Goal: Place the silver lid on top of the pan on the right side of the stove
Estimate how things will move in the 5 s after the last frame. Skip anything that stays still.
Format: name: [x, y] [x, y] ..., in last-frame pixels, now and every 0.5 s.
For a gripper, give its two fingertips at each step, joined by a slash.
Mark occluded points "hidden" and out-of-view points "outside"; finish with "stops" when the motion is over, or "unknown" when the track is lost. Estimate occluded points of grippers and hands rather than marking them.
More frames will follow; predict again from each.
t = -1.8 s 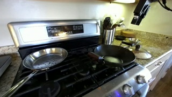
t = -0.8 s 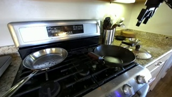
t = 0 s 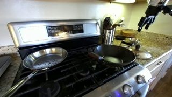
gripper: [145, 29]/[139, 31] [148, 33]/[141, 35] [149, 38]/[142, 40] [145, 42]/[138, 44] [142, 45]/[135, 47] [138, 46]/[134, 47] [137, 46]/[134, 47] [140, 44]/[133, 46] [141, 45]/[133, 47] [141, 47]/[135, 48] [140, 47]/[136, 48]

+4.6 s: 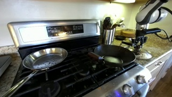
silver lid with black knob: [139, 53] [139, 49] [139, 43] [139, 33] [127, 30] [115, 35] [110, 40] [113, 49] [114, 51] [114, 52] [115, 53]
gripper: [140, 47]/[135, 48] [140, 47]/[136, 48] [142, 38]/[138, 39] [144, 27]/[140, 27] [132, 23]/[128, 24] [118, 27]/[115, 28] [112, 32]/[111, 34] [114, 40]/[114, 42] [115, 44]/[115, 47] stops

